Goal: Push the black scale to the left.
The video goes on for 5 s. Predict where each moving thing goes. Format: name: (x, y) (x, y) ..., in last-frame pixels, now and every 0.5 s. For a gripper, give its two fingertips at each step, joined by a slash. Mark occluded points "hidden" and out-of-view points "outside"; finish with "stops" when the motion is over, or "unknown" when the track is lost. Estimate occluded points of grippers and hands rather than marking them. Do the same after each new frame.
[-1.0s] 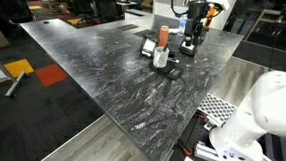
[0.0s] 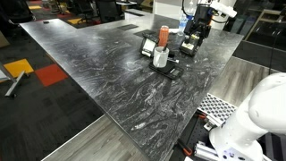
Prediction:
black digital scale: (166, 70) (166, 70) (166, 70) (166, 70) (166, 70) (166, 70) (166, 70) (164, 71) (162, 72) (159, 74) (156, 75)
white mug: (160, 57) (160, 57) (160, 57) (160, 57) (160, 57) (160, 57) (160, 58) (158, 58) (156, 59) (153, 61) (150, 62)
black marker: (163, 53) (163, 53) (163, 53) (163, 53) (163, 53) (162, 53) (162, 53) (160, 54) (158, 55) (155, 56) (152, 57)
gripper: (198, 45)/(187, 44) (196, 53)/(182, 50) (190, 58)/(176, 54) (179, 59)/(168, 53) (175, 61)/(164, 55) (175, 62)/(165, 56) (174, 65)/(164, 60) (171, 64)/(160, 58) (168, 65)/(156, 60) (166, 66)/(154, 61) (162, 68)/(150, 63)

